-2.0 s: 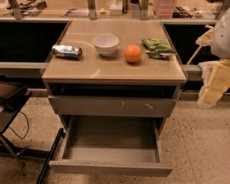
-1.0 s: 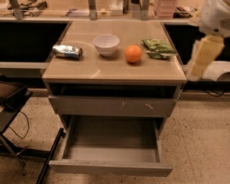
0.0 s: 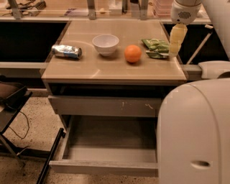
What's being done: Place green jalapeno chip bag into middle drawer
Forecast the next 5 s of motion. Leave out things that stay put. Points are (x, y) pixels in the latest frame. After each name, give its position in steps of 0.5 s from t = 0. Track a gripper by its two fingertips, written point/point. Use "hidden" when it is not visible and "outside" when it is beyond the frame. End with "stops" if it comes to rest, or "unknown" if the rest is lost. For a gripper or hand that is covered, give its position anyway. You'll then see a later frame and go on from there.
robot gripper: (172, 56)/(171, 52) (172, 52)/(171, 49) (172, 55)/(170, 52) (171, 67)/(170, 62) (170, 74)/(169, 70) (167, 66)/(166, 62) (164, 59)/(162, 54) (162, 58)/(161, 54) (158, 54)/(157, 50) (155, 52)/(154, 48) (152, 57)/(152, 50)

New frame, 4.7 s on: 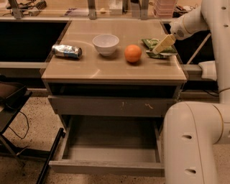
green jalapeno chip bag: (158, 49) (158, 49) (158, 49) (158, 49) (158, 48) (172, 40) (194, 30) (212, 23) (212, 24) (223, 6) (220, 6)
robot gripper: (154, 53)/(153, 49) (151, 59)/(152, 51) (149, 60)/(151, 52) (150, 57)/(151, 51) (151, 53)/(152, 49) (164, 43)/(166, 40) (186, 34)/(187, 30) (202, 28)/(204, 24) (202, 30)/(203, 26) outside outside

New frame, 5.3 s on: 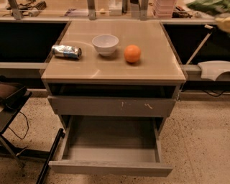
green jalapeno chip bag: (217, 10) (198, 47) (194, 49) (170, 88) (158, 106) (152, 111) (139, 119) (127, 122) (125, 121) (136, 111) (142, 103)
robot gripper: (216, 21)/(224, 8) (187, 62)/(202, 46) (183, 63)/(199, 47) (160, 101)/(173, 88) (149, 119)/(161, 108) (144, 125)/(155, 114) (132, 133)/(141, 122) (120, 137)/(129, 126) (119, 135)/(127, 124) (129, 124)/(138, 114) (136, 114)/(144, 105)

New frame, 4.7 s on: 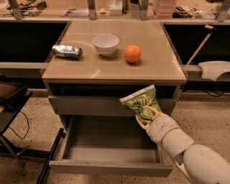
green jalapeno chip bag: (143, 104) (141, 102) (133, 108) (125, 115) (122, 119) (122, 122) (124, 127) (124, 128) (125, 130) (125, 132) (126, 134)
robot gripper: (137, 116)/(145, 107) (135, 113)/(143, 104) (128, 118)/(135, 110) (121, 124)/(128, 117) (119, 127)/(125, 120) (118, 130)/(125, 123) (120, 134)/(128, 128) (120, 136)/(128, 130) (121, 138)/(129, 131) (121, 140)/(130, 133) (122, 142)/(131, 136)

